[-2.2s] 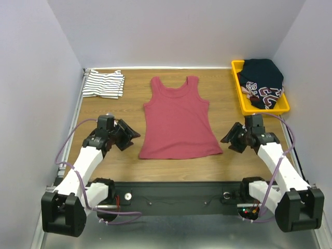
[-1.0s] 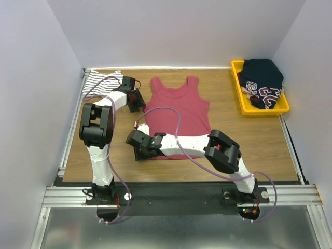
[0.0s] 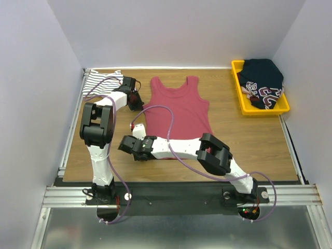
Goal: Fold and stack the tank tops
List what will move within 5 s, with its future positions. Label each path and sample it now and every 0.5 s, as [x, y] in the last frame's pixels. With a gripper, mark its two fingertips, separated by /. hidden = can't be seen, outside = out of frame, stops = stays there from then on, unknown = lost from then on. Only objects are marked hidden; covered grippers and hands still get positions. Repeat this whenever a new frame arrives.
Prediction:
robot's left gripper: [143, 109]/[143, 109] [143, 109]/[143, 109] [143, 109]/[143, 109] [144, 109]/[144, 109] [144, 108]/[144, 108] [143, 105]/[143, 105] [151, 101]/[151, 101] [162, 101]/[162, 101] [170, 104]/[170, 104] [172, 105]/[172, 105] [168, 100]/[176, 97]
robot's right gripper: [139, 154]/[144, 153] [137, 150]/[142, 149] [139, 151]/[144, 150] [140, 154]/[144, 153] [142, 155]/[142, 155] [140, 153]/[140, 153] [156, 156]/[156, 156] [167, 154]/[167, 154] [176, 155]/[176, 155] [179, 157]/[179, 157] [174, 152]/[183, 152]

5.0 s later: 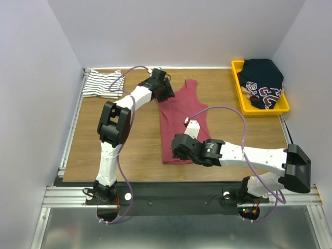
robot's left gripper: [166, 99]/[174, 95] [137, 83]/[138, 81] [142, 90]/[143, 88] [149, 85]/[150, 83] [158, 85]/[159, 83] [161, 83]/[161, 83] [163, 80]/[166, 75] [152, 90]/[154, 88] [159, 139]/[162, 136] [158, 149]/[165, 145] [157, 158]/[166, 154]
robot's right gripper: [173, 150]/[183, 150] [171, 144]/[177, 143] [170, 143]/[176, 143] [169, 143]/[175, 143] [170, 143]/[176, 143] [172, 143]/[178, 142] [180, 116]/[185, 117] [183, 104]/[188, 105] [183, 109]/[187, 110] [204, 126]/[209, 127] [210, 146]/[219, 151]

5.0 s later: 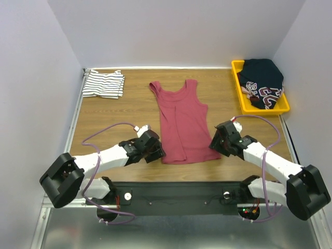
red tank top: [184, 126] [184, 126] [179, 127] [175, 128] [175, 128] [175, 128] [175, 128] [176, 128] [182, 128] [181, 125] [178, 123]
robot's left gripper: [157, 158]/[166, 154] [163, 158]/[164, 158] [150, 156]/[151, 156] [138, 154]/[144, 152] [145, 142]/[155, 139] [188, 159]/[200, 162] [192, 164]/[202, 168] [199, 167]/[199, 167] [208, 165]/[208, 165] [191, 156]/[191, 156] [182, 159]/[182, 159]
robot's right gripper: [210, 146]/[219, 151] [213, 153]/[221, 157] [215, 161]/[215, 161] [204, 154]/[214, 160] [207, 121]/[214, 126] [202, 119]/[208, 123] [202, 118]/[207, 120] [205, 118]/[205, 119] [212, 117]/[212, 117] [204, 104]/[204, 104] [185, 104]/[185, 104]

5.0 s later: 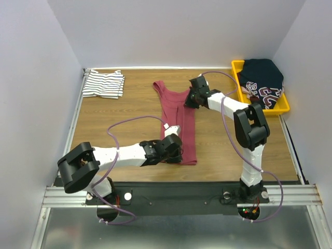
red tank top: [178, 123] [178, 123] [178, 123] [178, 123] [178, 123] [178, 123] [178, 123] [177, 126] [175, 137] [174, 132] [174, 125]
robot's left gripper: [182, 159]/[182, 159] [179, 161]/[179, 161] [177, 163]/[177, 163] [175, 150]/[181, 150] [150, 154]/[154, 153] [153, 160]/[160, 157] [158, 158]/[161, 157] [161, 163]/[161, 163] [161, 178]/[161, 178] [159, 159]/[159, 159] [158, 130]/[158, 130]
robot's right gripper: [185, 104]/[185, 104] [181, 106]/[181, 106] [179, 107]/[179, 107] [173, 101]/[182, 104] [189, 121]/[199, 125] [193, 154]/[202, 157] [189, 161]/[197, 164] [193, 164]/[194, 164] [197, 176]/[197, 176] [187, 161]/[187, 161] [189, 132]/[189, 132]

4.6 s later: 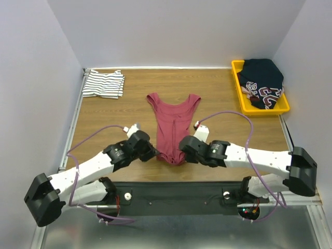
red tank top: [174, 130] [173, 124] [173, 120] [173, 120] [173, 120] [174, 120] [175, 133] [176, 141] [176, 143] stops
robot's left gripper: [158, 152]/[158, 152] [158, 126]/[158, 126] [159, 118]/[163, 116] [152, 109]/[157, 107] [155, 145]/[163, 141] [159, 142]/[161, 141] [157, 152]/[157, 152] [145, 157]/[153, 153] [171, 148]/[174, 148] [173, 158]/[176, 158] [174, 158]/[177, 158]
robot's right gripper: [186, 155]/[186, 155] [190, 128]/[190, 128] [188, 120]/[191, 121] [184, 115]/[196, 117] [183, 139]/[195, 141] [186, 143]/[191, 144] [185, 153]/[186, 154] [176, 169]/[187, 169] [204, 128]/[212, 131] [208, 124]/[214, 126] [209, 123]/[211, 123]

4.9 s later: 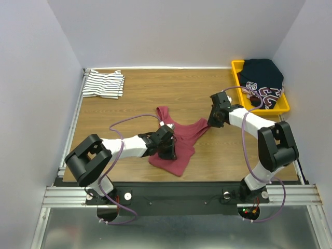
robot's left gripper: [174, 158]/[177, 158] [175, 159]/[178, 159] [175, 159]/[178, 159] [175, 159]/[178, 159] [175, 159]/[178, 159] [176, 159]/[178, 159] [176, 159]/[178, 159] [176, 159]/[178, 159] [176, 160]/[178, 160] [175, 160]/[177, 161] [167, 162]/[170, 162]
robot's right gripper: [209, 124]/[212, 125] [206, 118]/[214, 121] [209, 122]/[218, 125] [207, 120]/[214, 124] [205, 119]/[211, 122] [205, 117]/[205, 117] [205, 116]/[205, 116] [207, 119]/[207, 119] [214, 124]/[217, 124] [205, 114]/[213, 116] [180, 109]/[187, 110]

